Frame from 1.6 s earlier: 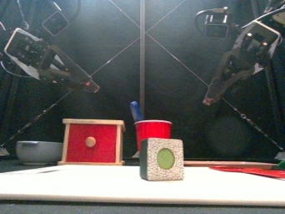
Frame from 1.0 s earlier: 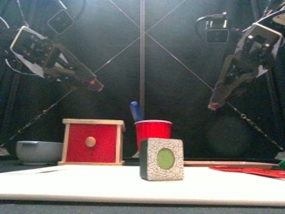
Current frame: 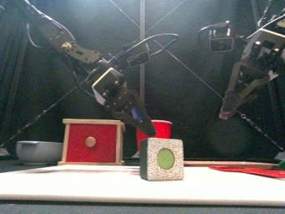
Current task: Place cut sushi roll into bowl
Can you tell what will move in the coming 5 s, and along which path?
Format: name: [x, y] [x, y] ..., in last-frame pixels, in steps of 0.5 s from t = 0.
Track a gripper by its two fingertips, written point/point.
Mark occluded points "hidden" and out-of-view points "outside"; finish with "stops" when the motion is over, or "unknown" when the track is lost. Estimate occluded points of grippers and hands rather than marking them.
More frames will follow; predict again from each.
sushi piece with red centre: hidden hidden hidden [105, 74] [74, 84] [53, 117] hidden hidden hidden hidden hidden
left gripper: [154, 135]/[151, 135] [154, 147]/[152, 146] [140, 133]/[139, 132] [108, 81]/[107, 83] [71, 80]/[72, 83] [51, 112]/[51, 114] [48, 118]/[46, 122] [56, 108]/[53, 114] [94, 78]/[96, 83] [143, 101]/[145, 104] [147, 136]/[146, 137]
right gripper: [224, 117]/[220, 117] [228, 121]/[224, 120] [231, 123]/[227, 123] [232, 124]/[228, 124] stops

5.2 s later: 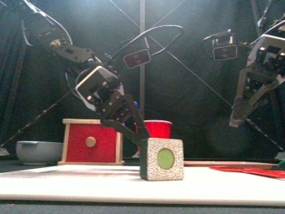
sushi piece with green centre: hidden hidden [122, 91] [87, 93] [61, 113] [47, 127] hidden hidden hidden hidden hidden
left gripper: [149, 149]/[147, 149] [150, 154]/[149, 153] [124, 101]/[124, 103] [84, 90]/[84, 92] [59, 110]/[58, 112] [48, 124]/[46, 127] [55, 122]/[50, 128] [76, 106]/[72, 115] [119, 100]/[120, 108] [149, 138]/[147, 140] [152, 154]/[149, 153]
right gripper: [234, 125]/[231, 125] [240, 130]/[237, 129] [244, 133]/[240, 132] stops

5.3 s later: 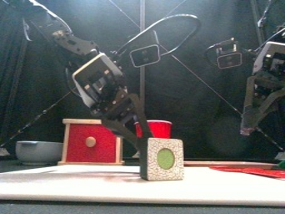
sushi piece with red centre: hidden [124, 91] [80, 102] [56, 119] [46, 136] hidden hidden hidden hidden hidden hidden
sushi piece with green centre: [162, 159] [162, 159] [162, 159] [162, 159] [162, 159] [162, 159] [162, 159] [162, 159] [164, 159] [154, 158] [134, 117]
left gripper: [152, 157]/[151, 155] [118, 92]/[118, 94] [76, 102]/[76, 104] [52, 119]/[52, 121] [44, 136]/[42, 138] [57, 124]/[50, 130] [100, 89]/[100, 99] [151, 117]/[150, 128] [173, 136]/[164, 142] [168, 158]/[158, 153] [145, 114]/[139, 117]

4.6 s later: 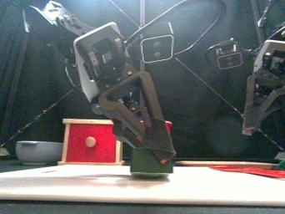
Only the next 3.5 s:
sushi piece with green centre: [152, 158] [131, 109] [118, 80] hidden hidden hidden hidden hidden
left gripper: [167, 161]/[156, 155] [141, 105]/[135, 109] [122, 71]/[120, 83] [113, 71]/[111, 82] [104, 71]/[102, 82] [94, 71]/[93, 82] [85, 71]/[84, 82] [89, 45]/[96, 57]
right gripper: [248, 134]/[244, 133] [248, 134]/[244, 133] [248, 134]/[244, 133] [248, 134]/[244, 134] [248, 135]/[244, 134] [248, 136]/[244, 135] [248, 136]/[244, 135] [215, 88]/[211, 89]

